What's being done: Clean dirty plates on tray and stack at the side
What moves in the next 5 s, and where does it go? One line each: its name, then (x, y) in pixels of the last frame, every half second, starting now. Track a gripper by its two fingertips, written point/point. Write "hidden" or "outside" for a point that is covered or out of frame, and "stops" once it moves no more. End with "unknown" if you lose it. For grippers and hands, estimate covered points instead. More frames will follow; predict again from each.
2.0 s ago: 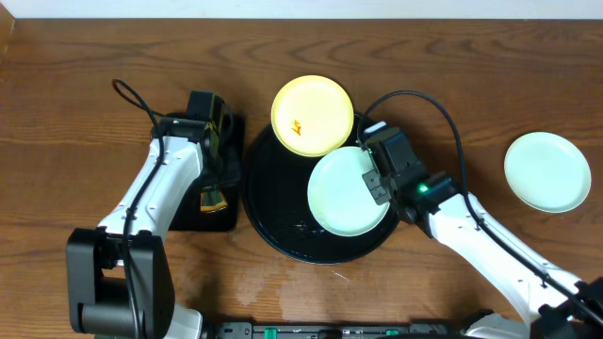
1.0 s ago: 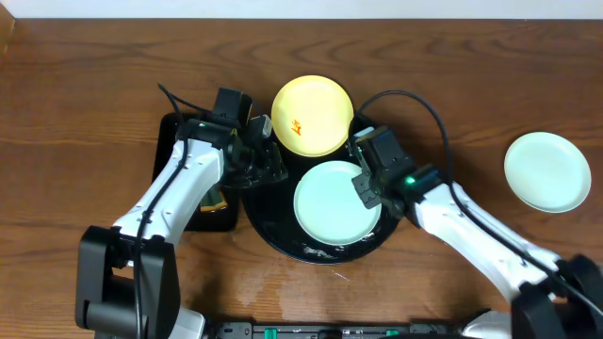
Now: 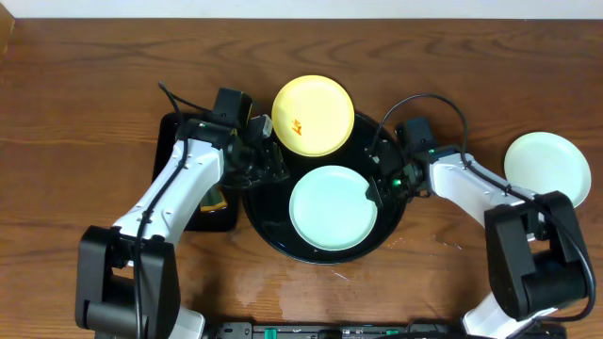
pale green plate: (333, 208) (340, 204) (340, 206) (339, 206) (332, 207) (327, 218) (329, 218) (323, 218) (328, 218) (346, 206) (349, 200)
yellow plate: (312, 116) (309, 117) (309, 117) (309, 117) (309, 117) (309, 117) (309, 117) (311, 117) (313, 124) (310, 128) (310, 128)
robot's left gripper: (271, 177)/(288, 173) (271, 177)/(288, 173) (278, 177)/(286, 176) (303, 199)/(304, 199) (307, 202)/(308, 202) (308, 201)/(310, 201) (308, 201)/(310, 201) (309, 202)/(311, 202) (310, 204)/(317, 203) (277, 174)/(298, 170) (293, 178)/(300, 177)
robot's right gripper: (368, 196)/(369, 195) (384, 168)/(384, 168) (387, 180)/(392, 178) (375, 197)/(382, 196) (363, 194)/(368, 193) (365, 193)/(365, 193) (368, 213)/(378, 212) (353, 213)/(357, 212) (356, 211)/(356, 211) (392, 169)/(392, 169) (391, 191)/(403, 189)

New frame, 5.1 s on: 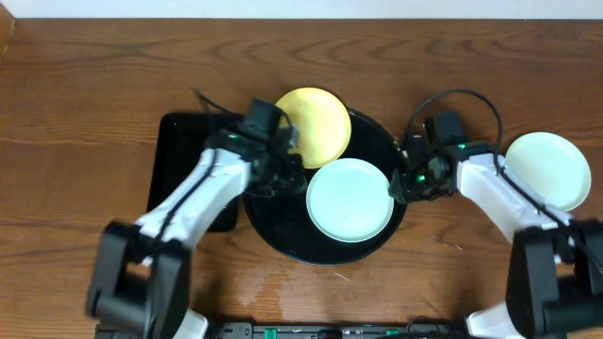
pale green plate: (350, 200) (350, 200) (351, 205) (358, 219) (355, 191) (348, 172) (346, 162) (347, 160) (348, 158) (358, 157) (375, 157)
robot's left gripper: (297, 184)/(305, 183) (307, 203)/(313, 203) (313, 198)/(319, 198) (317, 202)/(325, 202) (275, 167)/(290, 163) (256, 164)/(273, 160) (236, 164)/(253, 158) stops
robot's right gripper: (390, 191)/(403, 190) (382, 196)/(391, 195) (373, 193)/(380, 192) (373, 192)/(374, 192) (384, 171)/(384, 171) (379, 142)/(379, 142) (365, 129)/(365, 129) (357, 131)/(357, 131) (358, 129)/(358, 129) (359, 129)/(359, 129) (393, 136)/(393, 136)

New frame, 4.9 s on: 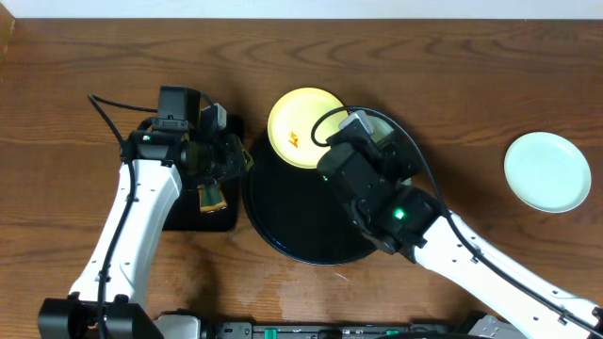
pale green plate: (375, 156) (372, 163) (415, 140) (515, 151) (544, 164) (551, 170) stops
yellow plate: (309, 128) (309, 128) (309, 128) (309, 128) (309, 128) (309, 128) (313, 128) (325, 156) (338, 179) (343, 190) (341, 187)
robot's left gripper: (234, 166)/(251, 161) (234, 166)/(251, 160) (234, 166)/(251, 160) (234, 165)/(251, 159) (234, 165)/(251, 159) (234, 165)/(252, 159) (234, 168)/(251, 162) (234, 168)/(251, 162) (234, 168)/(251, 163) (233, 169)/(252, 163) (221, 177)/(242, 171)
robot's right gripper: (394, 135)/(394, 135) (394, 138)/(394, 138) (456, 134)/(456, 134) (566, 172)/(566, 172) (579, 195)/(587, 207) (464, 122)/(481, 128) (349, 125)/(365, 118) (358, 139)/(358, 139) (373, 173)/(385, 175) (372, 165)/(384, 160) (374, 178)/(374, 178)

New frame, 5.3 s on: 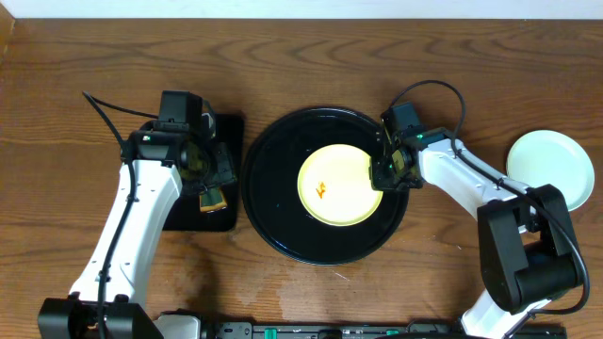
green and yellow sponge: (212, 192) (212, 192) (215, 195) (218, 196) (218, 196) (218, 199) (219, 202) (235, 162) (316, 167) (336, 177) (334, 176)
robot's left gripper: (212, 178)/(234, 172) (206, 190)/(226, 183) (216, 194)/(218, 193) (201, 174)/(218, 169) (214, 181)/(216, 181) (204, 186)/(221, 181) (219, 200)/(221, 200) (237, 157)/(239, 157) (330, 164)/(332, 164) (339, 184)/(341, 184) (307, 165)/(309, 166)

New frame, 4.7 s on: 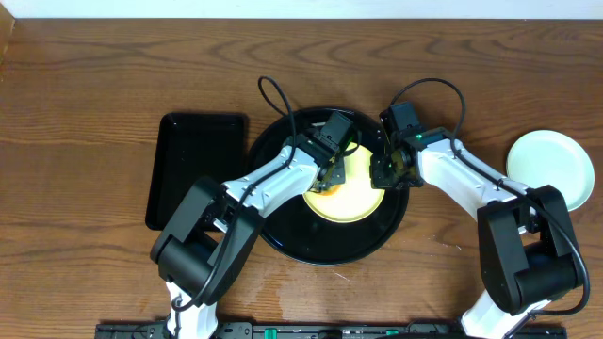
green and yellow sponge: (329, 177) (338, 176) (268, 177) (212, 179) (214, 182) hidden hidden hidden (214, 182) stops
robot's left gripper: (320, 173)/(322, 173) (298, 159)/(300, 160) (241, 136)/(244, 136) (205, 176)/(208, 175) (229, 162)/(245, 157) (288, 179)/(289, 179) (296, 188)/(297, 188) (295, 188)/(297, 188) (253, 162)/(275, 157) (232, 161)/(255, 155) (228, 161)/(252, 154)
robot's right gripper: (383, 180)/(383, 180) (383, 182)/(383, 182) (384, 182)/(384, 182) (385, 181)/(385, 181) (382, 180)/(382, 180) (375, 179)/(375, 179) (369, 176)/(375, 176) (365, 176)/(367, 176) (384, 153)/(385, 153) (377, 147)/(377, 147) (366, 147)/(366, 147)

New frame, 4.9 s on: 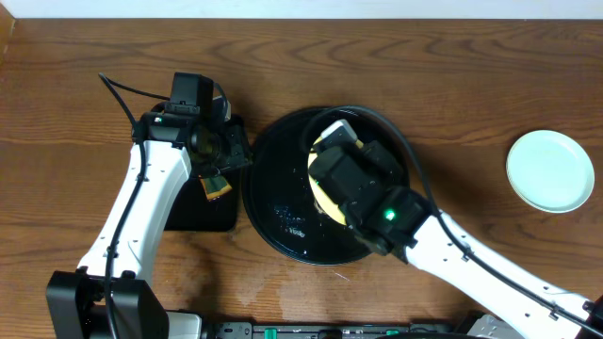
yellow plate: (346, 181) (346, 175) (346, 169) (345, 167) (354, 162) (448, 160) (562, 158) (554, 170) stops
robot's left gripper: (229, 161)/(252, 154) (228, 161)/(252, 155) (228, 162)/(252, 155) (228, 162)/(252, 155) (228, 162)/(252, 156) (228, 162)/(252, 156) (228, 162)/(252, 156) (228, 163)/(252, 156) (219, 154)/(243, 149) (199, 160)/(241, 156) (200, 160)/(242, 155)
robot's right gripper: (367, 148)/(367, 148) (355, 146)/(355, 146) (357, 143)/(357, 143) (357, 142)/(357, 142) (386, 140)/(386, 140) (499, 132)/(499, 132) (598, 195)/(598, 195) (582, 189)/(590, 208) (497, 116)/(514, 123) (367, 153)/(408, 130) (372, 163)/(413, 142)

